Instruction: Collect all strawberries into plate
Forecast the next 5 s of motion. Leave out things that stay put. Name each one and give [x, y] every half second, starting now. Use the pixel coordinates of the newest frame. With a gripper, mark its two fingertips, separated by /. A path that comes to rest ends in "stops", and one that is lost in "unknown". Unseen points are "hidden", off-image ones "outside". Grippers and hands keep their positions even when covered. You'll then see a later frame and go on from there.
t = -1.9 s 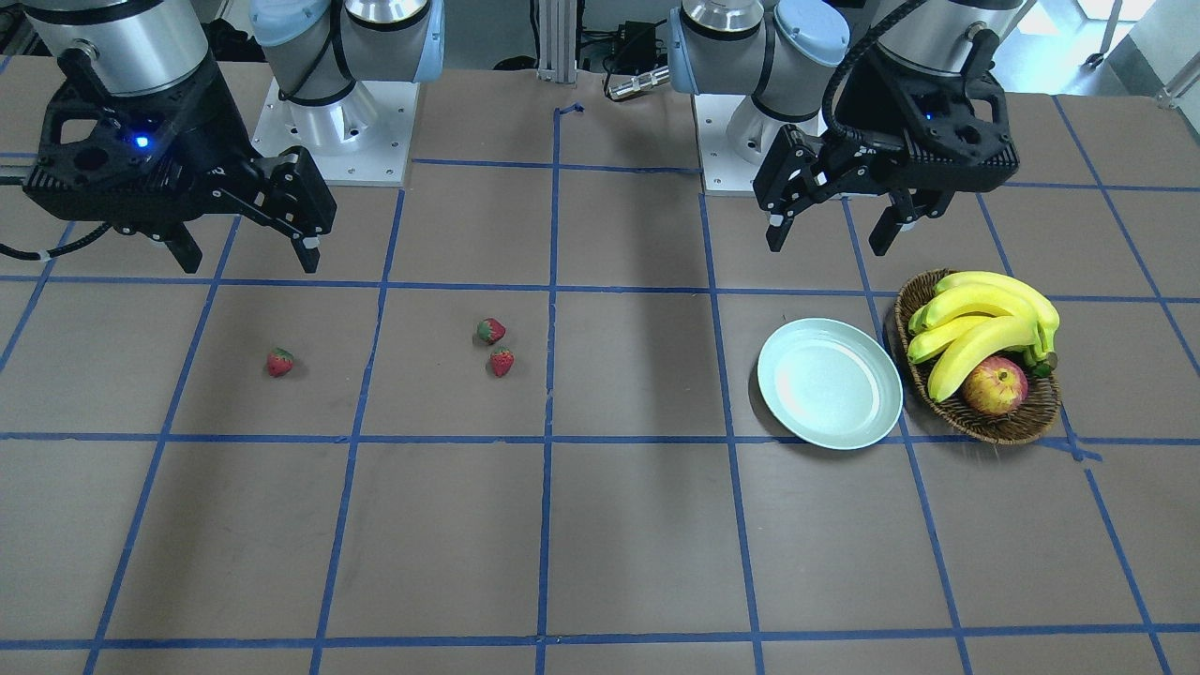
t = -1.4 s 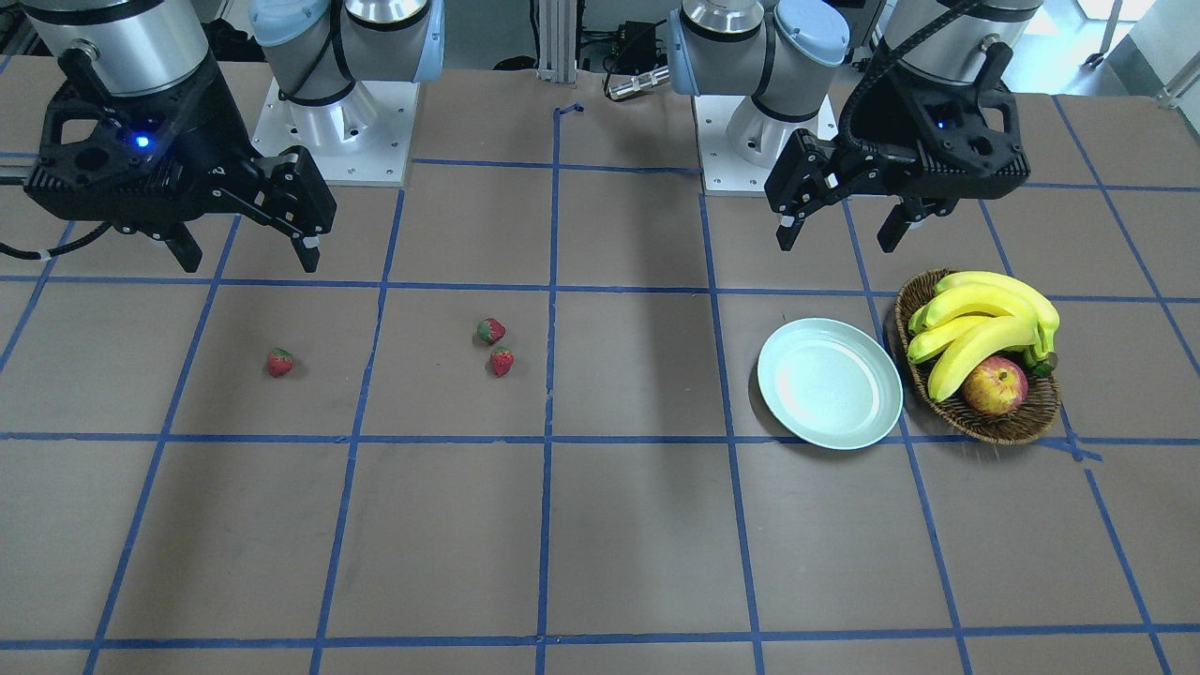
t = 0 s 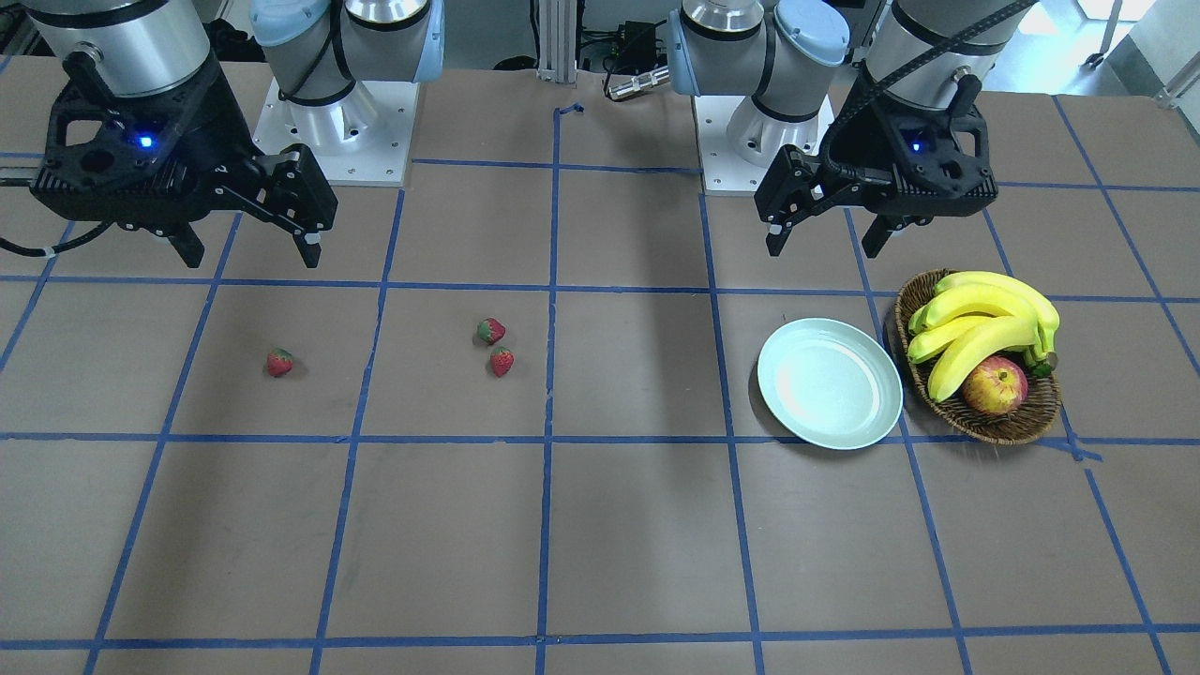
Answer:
red strawberry: [501, 362] [501, 362] [501, 362] [501, 364] [501, 365] [502, 367] [515, 368] [585, 369] [623, 371] stops
robot's right gripper: [312, 262]/[204, 262] [359, 286]/[257, 288] [498, 343]/[413, 341] [531, 362]/[461, 357] [529, 360]/[468, 356] [526, 359]/[486, 356] [520, 361]/[498, 360] [589, 363]/[568, 363] [645, 366]/[623, 366] [647, 353]/[586, 354] [544, 343]/[479, 339]

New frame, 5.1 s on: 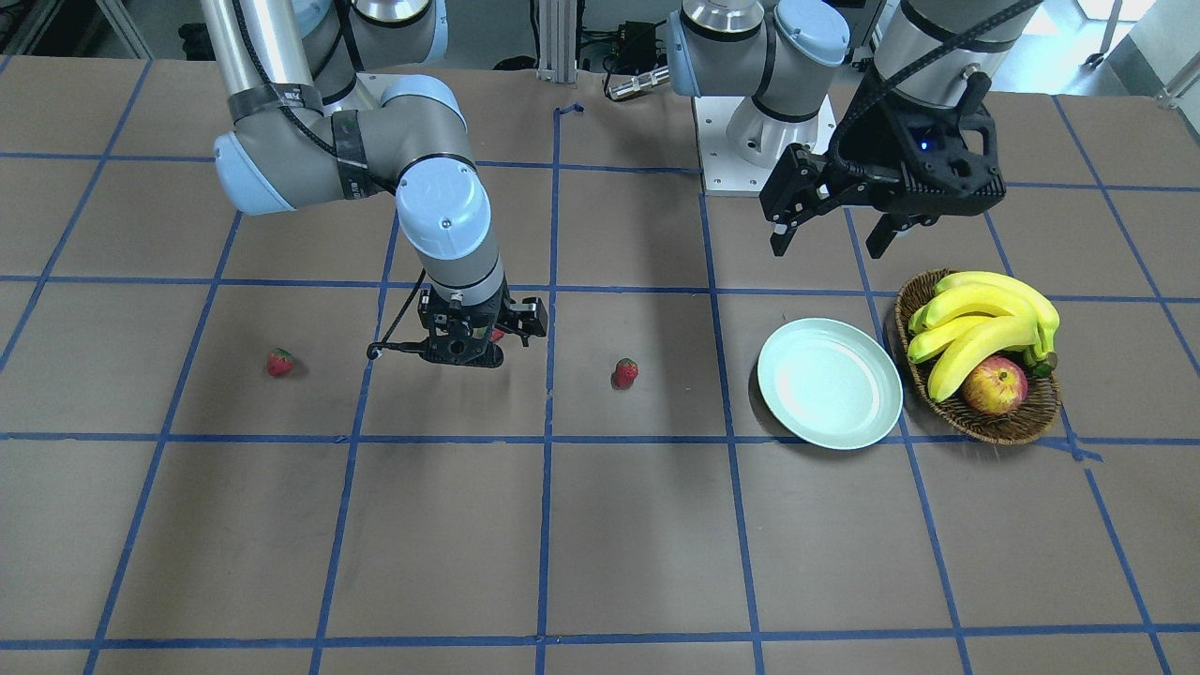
red strawberry: [489, 332] hidden hidden hidden hidden [501, 354] [512, 358] [527, 362] [545, 367] [575, 373] [605, 379]
robot's left gripper: [868, 251]/[781, 250] [783, 320]/[705, 316] [700, 352]/[634, 351] [662, 366]/[602, 369] [667, 378]/[609, 385] [645, 376]/[604, 379] [637, 377]/[604, 379] [632, 380]/[611, 382] [690, 396]/[666, 397] [797, 407]/[772, 407] [854, 403]/[831, 402]
robot's right gripper: [526, 342]/[462, 336] [509, 336]/[456, 331] [498, 336]/[471, 334] [498, 344]/[476, 342] [500, 349]/[477, 347] [512, 355]/[489, 352] [531, 366]/[508, 363] [545, 367]/[522, 364] [565, 371]/[543, 368] [621, 379]/[598, 376] [636, 379]/[606, 374]

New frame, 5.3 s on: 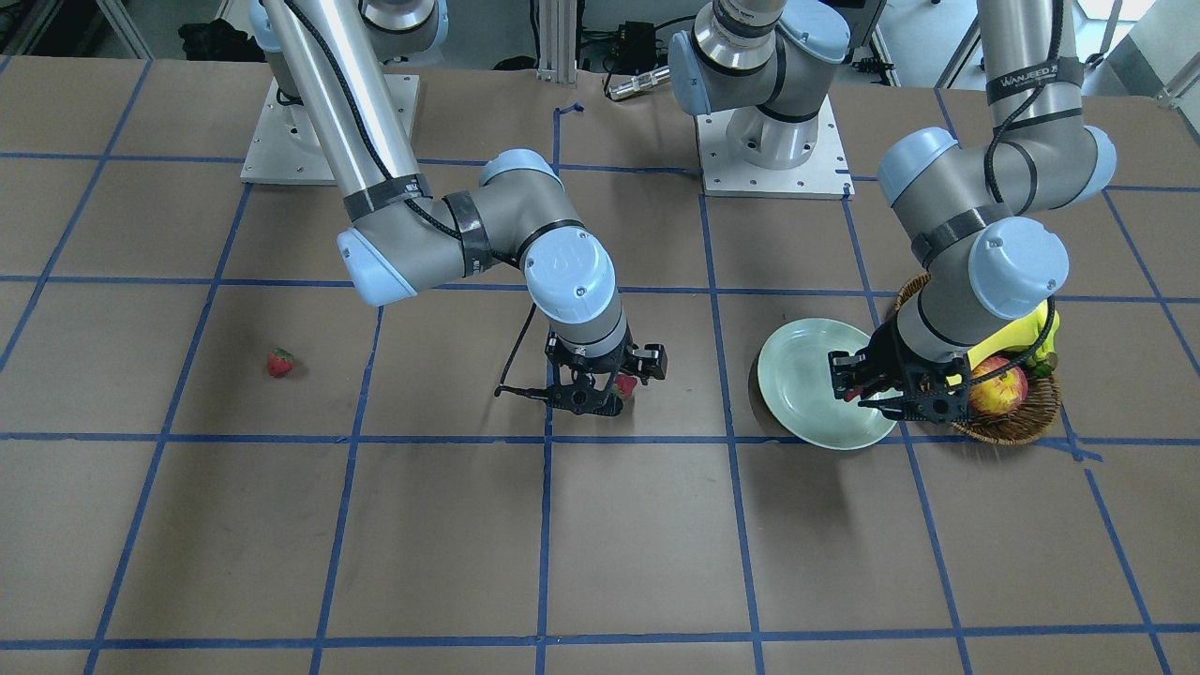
red strawberry: [279, 362] [279, 362] [279, 362] [279, 362] [281, 362] [284, 363] [291, 365] [316, 373] [362, 376] [414, 376] [451, 377]
robot's left gripper: [859, 395]/[837, 394] [843, 379]/[823, 379] [866, 388]/[811, 385] [776, 384]/[710, 392] [689, 370]/[629, 391] [648, 375]/[595, 404] [653, 378]/[600, 407] [648, 383]/[606, 406] [647, 383]/[606, 405] [637, 382]/[603, 397] [632, 381]/[606, 392]
robot's right gripper: [640, 379]/[587, 372] [578, 387]/[514, 381] [428, 401]/[359, 393] [323, 380]/[262, 373] [317, 368]/[261, 362] [320, 362]/[273, 358] [305, 364]/[283, 362] [325, 373]/[303, 370] [427, 378]/[405, 373] [467, 378]/[446, 373] [472, 378]/[451, 373]

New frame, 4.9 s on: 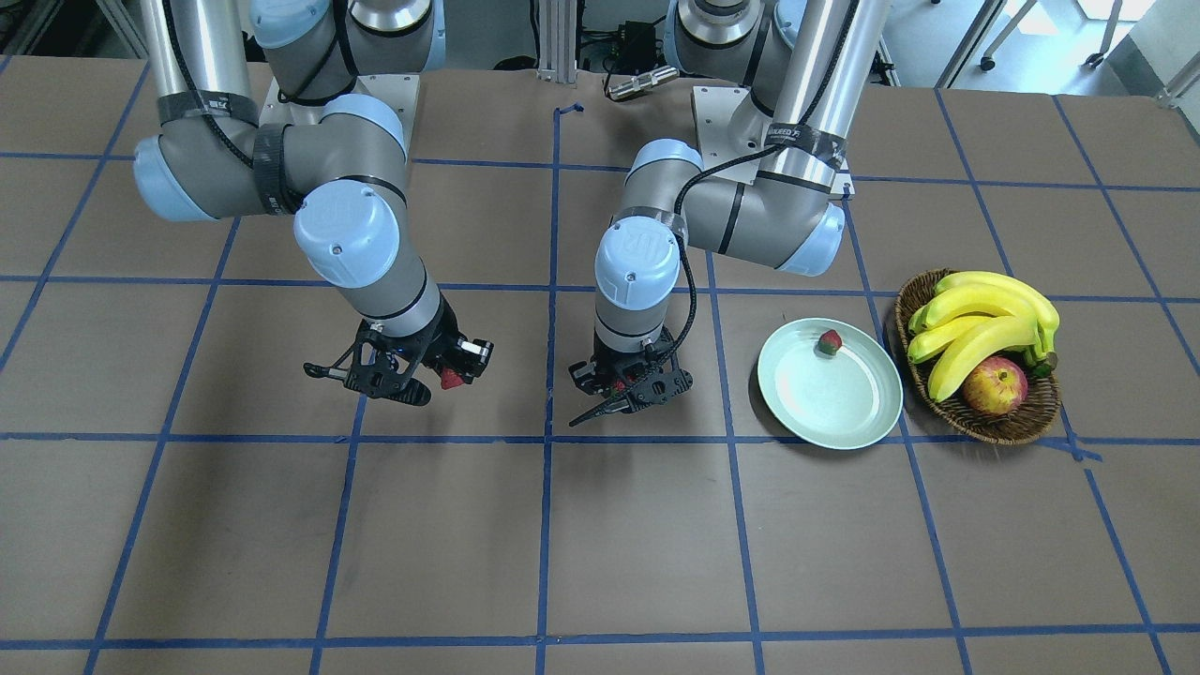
red strawberry: [621, 384] [630, 387] [659, 389] [730, 392] [800, 394] [840, 405] stops
red strawberry: [450, 377] [453, 377] [476, 376] [536, 373] [596, 371] [622, 367] [621, 364] hidden hidden hidden [621, 364]
robot's left gripper: [633, 381]/[604, 393] [634, 382]/[609, 392] [691, 390]/[664, 398] [793, 390]/[764, 393] [842, 384]/[814, 384] [860, 383]/[813, 381] [870, 391]/[804, 386] [775, 406]/[710, 388] [675, 406]/[616, 378] [642, 388]/[587, 357] [643, 378]/[588, 352]
robot's right gripper: [470, 378]/[449, 373] [474, 378]/[453, 373] [480, 378]/[459, 373] [561, 373]/[540, 369] [637, 364]/[617, 361] [649, 358]/[595, 351] [556, 326]/[485, 315] [431, 258]/[344, 243] [379, 234]/[280, 222] [376, 258]/[273, 252] [373, 259]/[270, 252]

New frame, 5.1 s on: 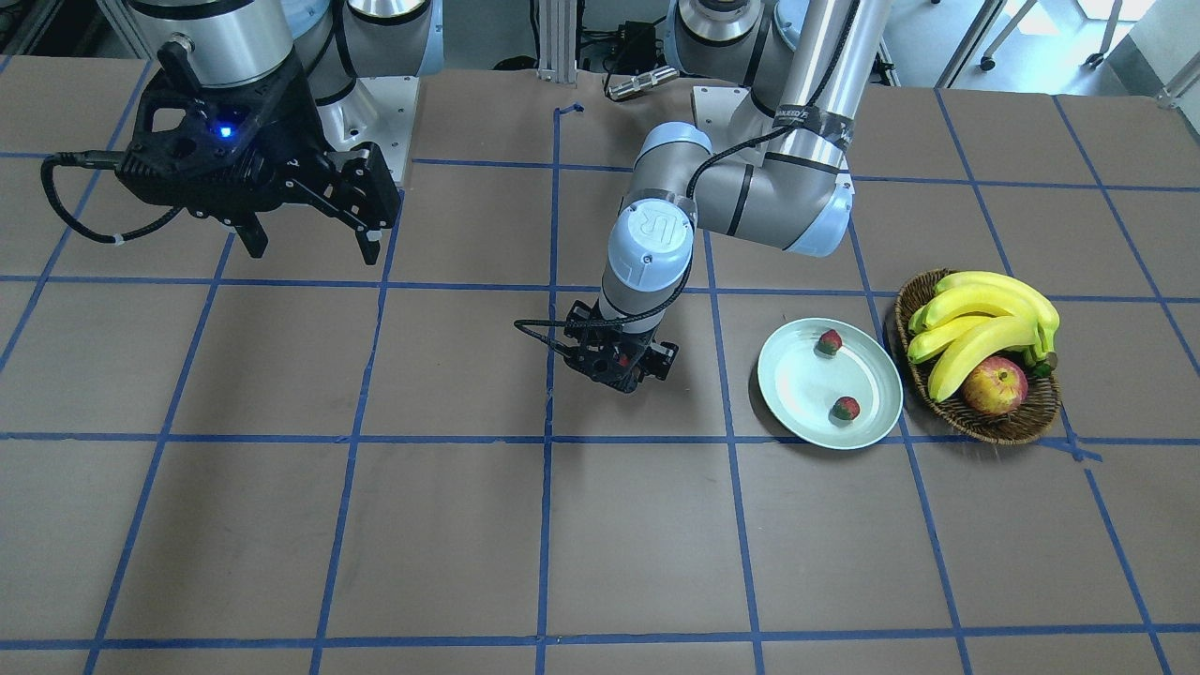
red strawberry: [621, 364] [621, 364] [623, 362] hidden hidden hidden hidden [846, 392] [840, 388] [831, 380] [829, 373]
robot's left gripper: [641, 376]/[586, 351] [636, 375]/[587, 352] [639, 375]/[595, 354] [634, 372]/[607, 359] [641, 376]/[621, 367] [730, 397]/[707, 392] [821, 403]/[797, 401] [849, 400]/[825, 398] [850, 392]/[828, 391] [840, 381]/[818, 381] [873, 381]/[810, 381]

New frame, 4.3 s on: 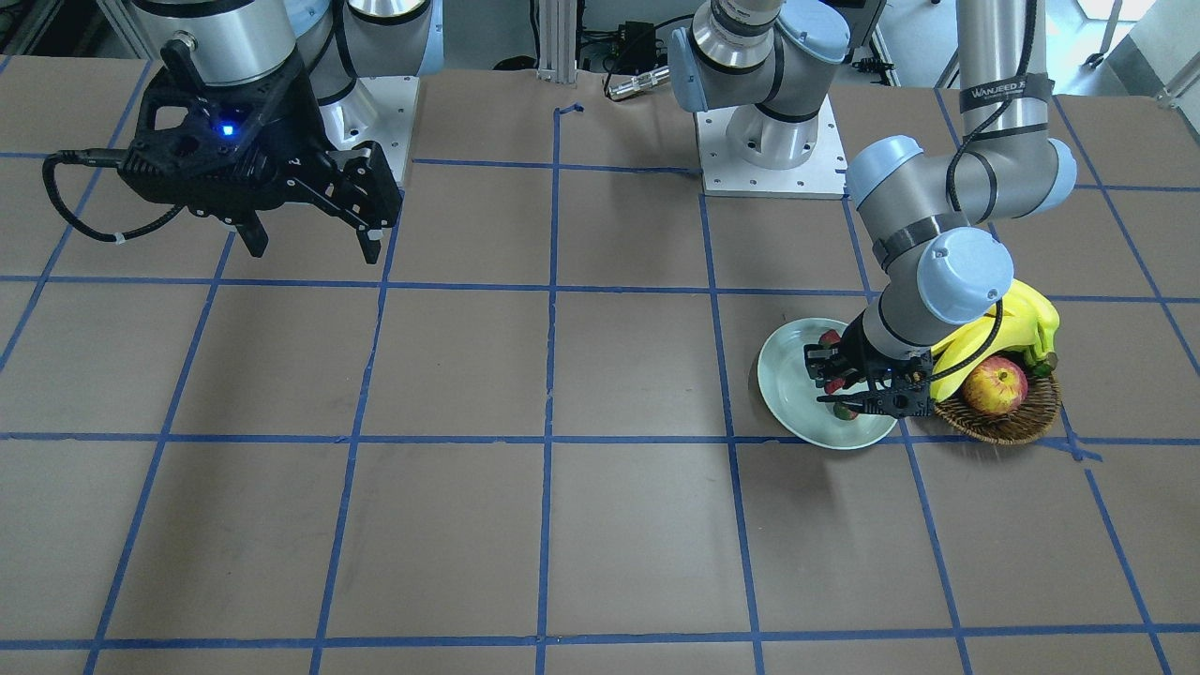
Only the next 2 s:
robot's left gripper: [841, 383]/[819, 383] [859, 380]/[809, 380] [895, 374]/[826, 376] [911, 326]/[829, 331] [873, 238]/[775, 240]

